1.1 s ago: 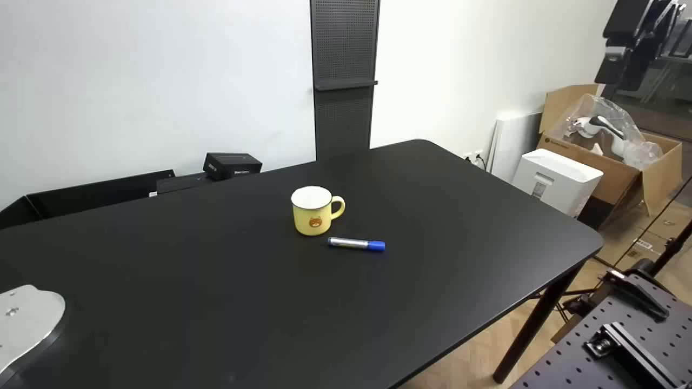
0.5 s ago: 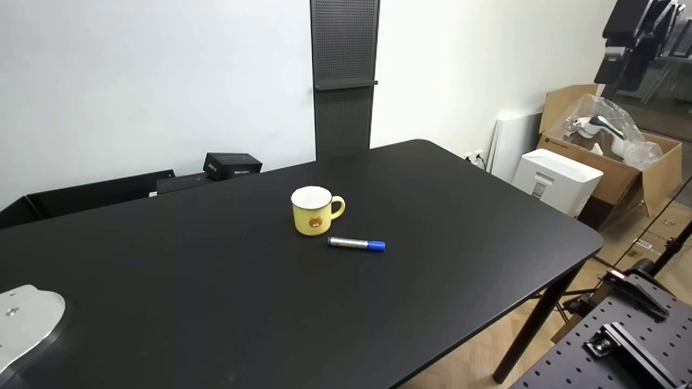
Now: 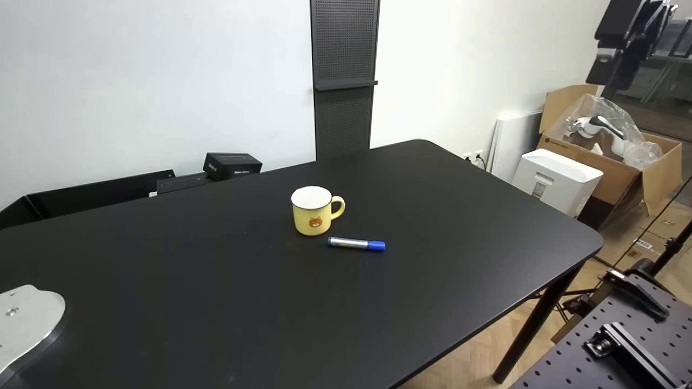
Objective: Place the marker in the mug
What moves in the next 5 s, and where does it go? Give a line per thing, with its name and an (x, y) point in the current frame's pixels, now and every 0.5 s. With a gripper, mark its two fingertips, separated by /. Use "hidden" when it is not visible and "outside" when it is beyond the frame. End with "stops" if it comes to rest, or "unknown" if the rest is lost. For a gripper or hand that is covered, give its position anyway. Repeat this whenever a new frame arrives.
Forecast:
blue-capped marker: (357, 244) (357, 244) (357, 244) (357, 244) (357, 244) (357, 244) (357, 244) (357, 244) (357, 243) (360, 240) (368, 233)
gripper: (617, 87)/(596, 83) (528, 104)/(513, 116) (456, 143)/(448, 167) (442, 147)/(434, 172) (398, 175)/(386, 202) (370, 208)/(359, 235) (369, 216)/(364, 243) (370, 224)/(368, 249) (367, 234)/(366, 245) (368, 238)/(367, 244) (378, 231)/(378, 237)

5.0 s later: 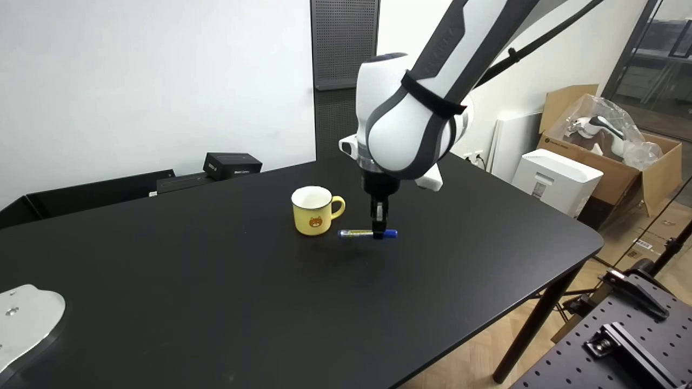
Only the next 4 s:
blue-capped marker: (368, 233) (374, 193) (371, 165) (364, 167) (357, 172) (343, 176) (334, 180) (327, 192) (318, 206)
gripper: (378, 231)/(378, 237) (385, 189)/(384, 195) (379, 161)/(377, 166) (375, 164)/(373, 169) (372, 170)/(370, 175) (346, 171)/(344, 176) (342, 175)/(340, 180) (340, 179)/(338, 185) (331, 172)/(323, 189)

